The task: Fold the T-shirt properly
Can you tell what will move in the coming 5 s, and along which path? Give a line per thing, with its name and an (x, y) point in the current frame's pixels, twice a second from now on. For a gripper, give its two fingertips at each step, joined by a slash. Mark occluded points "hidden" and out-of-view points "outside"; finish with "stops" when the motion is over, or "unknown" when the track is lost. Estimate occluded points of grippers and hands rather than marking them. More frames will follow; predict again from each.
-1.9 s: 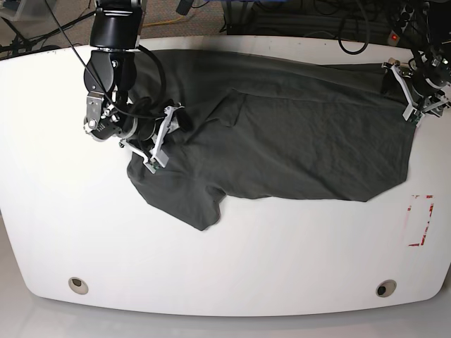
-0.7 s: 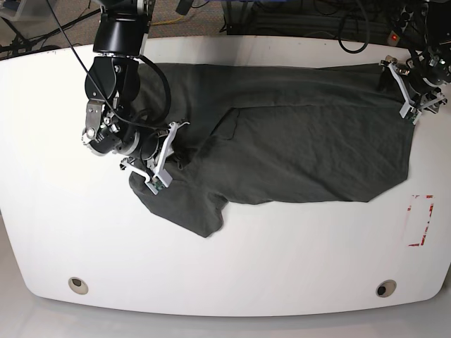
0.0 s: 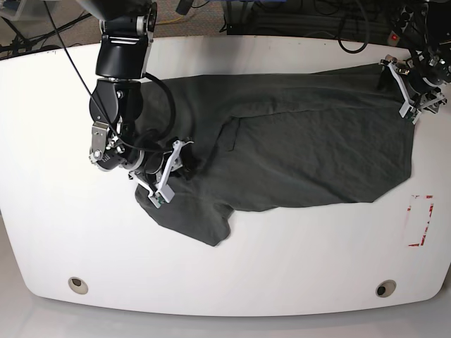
dark grey T-shirt: (266, 143) (262, 143) (262, 143) (258, 139) (248, 131) (239, 123) (235, 120) stops
robot's left gripper: (408, 110)/(382, 95) (408, 118)/(382, 102) (396, 113)/(369, 97) (398, 105)/(372, 90) (407, 104)/(381, 88) (407, 96)/(381, 78) (412, 109)/(384, 91) (419, 129)/(390, 114) (417, 155)/(387, 145) (408, 177)/(378, 168) (418, 177)/(382, 173)
robot's right gripper: (192, 167)/(187, 169) (138, 167)/(117, 171) (115, 114)/(92, 119) (122, 109)/(117, 109) (110, 95)/(107, 96) (93, 74)/(90, 74) (95, 73)/(92, 74) (92, 89)/(66, 94) (94, 138)/(70, 138) (105, 183)/(83, 181) (129, 189)/(109, 186)

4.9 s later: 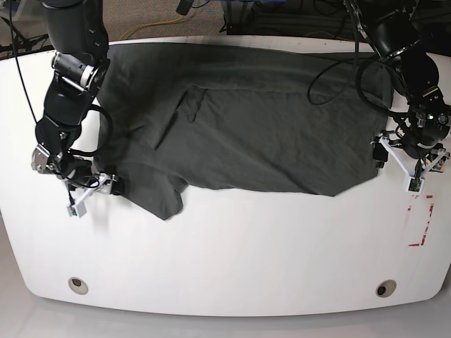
dark grey T-shirt: (235, 120) (235, 120) (235, 120) (235, 123) (235, 126) (235, 126) (233, 112) (233, 96) (236, 88) stops
robot's left gripper: (412, 176)/(381, 170) (410, 175)/(376, 174) (392, 174)/(361, 175) (379, 185)/(353, 185) (364, 185)/(364, 185) (375, 191)/(374, 191) (383, 169)/(383, 169) (390, 130)/(389, 130) (391, 111)/(390, 110) (406, 121)/(379, 107) (394, 124)/(366, 111)
robot's right gripper: (114, 188)/(94, 184) (139, 186)/(128, 185) (136, 183)/(134, 183) (136, 184)/(134, 183) (127, 186)/(126, 186) (103, 196)/(102, 196) (88, 171)/(87, 171) (95, 118)/(94, 118) (108, 94)/(105, 95) (111, 94)/(86, 97) (141, 90)/(121, 93)

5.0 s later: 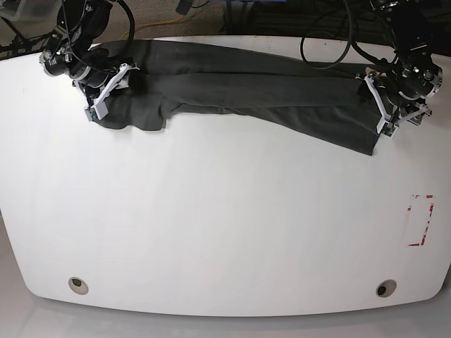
dark grey T-shirt: (237, 86) (230, 112) (230, 113) (230, 113) (230, 113) (231, 113) (233, 111) (237, 108) stops
robot's left gripper: (394, 124)/(366, 111) (388, 125)/(362, 114) (394, 156)/(366, 145) (379, 155)/(354, 146) (361, 152)/(360, 152) (372, 161)/(372, 161) (389, 126)/(388, 126) (410, 113)/(390, 103) (418, 131)/(393, 121) (406, 109)/(383, 107) (385, 112)/(363, 110)
robot's right gripper: (141, 90)/(121, 93) (127, 123)/(111, 123) (131, 127)/(115, 128) (132, 126)/(116, 127) (131, 126)/(115, 127) (132, 126)/(116, 127) (136, 126)/(120, 127) stops

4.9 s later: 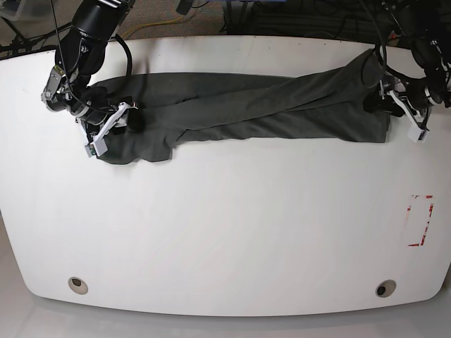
dark grey T-shirt: (237, 108) (237, 108) (233, 119) (218, 120) (205, 119) (203, 117) (203, 115) (203, 115) (207, 115) stops
robot's left gripper: (390, 112)/(368, 110) (368, 108)/(367, 108) (372, 134)/(370, 133) (302, 146)/(300, 144) (258, 148)/(255, 146) (229, 148)/(219, 135) (254, 176)/(235, 155) (266, 129)/(253, 106) (229, 138)/(218, 113) (244, 144)/(233, 120) (198, 154)/(190, 129)
robot's right gripper: (138, 127)/(123, 128) (139, 127)/(123, 128) (142, 127)/(126, 128) (142, 127)/(126, 128) (142, 127)/(127, 128) (142, 127)/(127, 128) (143, 127)/(127, 128) (143, 128)/(127, 129) (148, 128)/(132, 129) stops

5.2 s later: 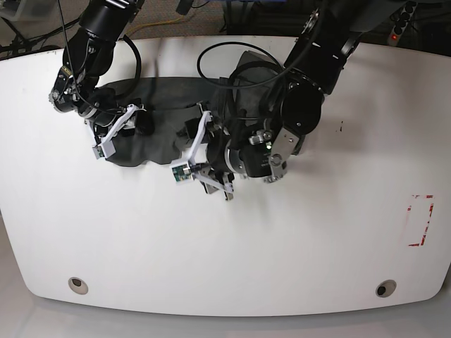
dark grey T-shirt: (207, 115) (205, 115) (203, 115) (198, 116) (191, 118) (183, 120) (189, 121) (206, 122) (222, 124) (245, 130) (247, 130)
robot's left gripper: (187, 166)/(179, 140) (284, 156)/(273, 142) (284, 128)/(282, 126) (287, 122)/(285, 120) (288, 122)/(285, 120) (265, 125)/(263, 123) (243, 129)/(241, 127) (242, 130)/(240, 128) (247, 137)/(239, 131) (310, 171)/(289, 157) (409, 173)/(386, 161)
robot's right gripper: (148, 129)/(132, 130) (145, 145)/(125, 146) (103, 155)/(82, 150) (114, 133)/(97, 125) (129, 128)/(123, 125) (104, 133)/(101, 133) (154, 146)/(151, 147) (212, 144)/(209, 145) (220, 135)/(198, 144) (223, 131)/(195, 142) (248, 120)/(222, 136)

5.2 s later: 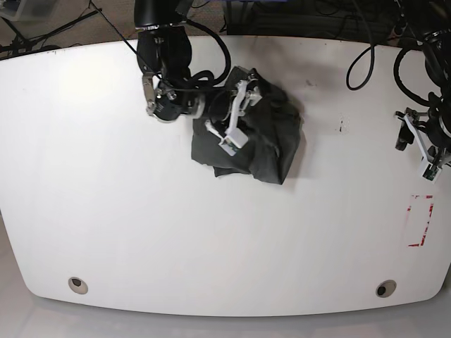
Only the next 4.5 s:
robot's left gripper: (417, 165)/(395, 153) (406, 159)/(384, 145) (379, 161)/(359, 144) (382, 151)/(362, 134) (351, 153)/(334, 131) (279, 131)/(268, 106) (301, 133)/(288, 109) (342, 183)/(326, 163) (310, 144)/(293, 122) (303, 155)/(286, 137)
robot's right gripper: (272, 106)/(247, 125) (313, 119)/(295, 139) (271, 134)/(253, 149) (318, 154)/(300, 165) (293, 181)/(273, 197) (224, 167)/(211, 175) (213, 158)/(204, 164) (215, 152)/(206, 159) (179, 155)/(169, 162) (198, 124)/(188, 131)

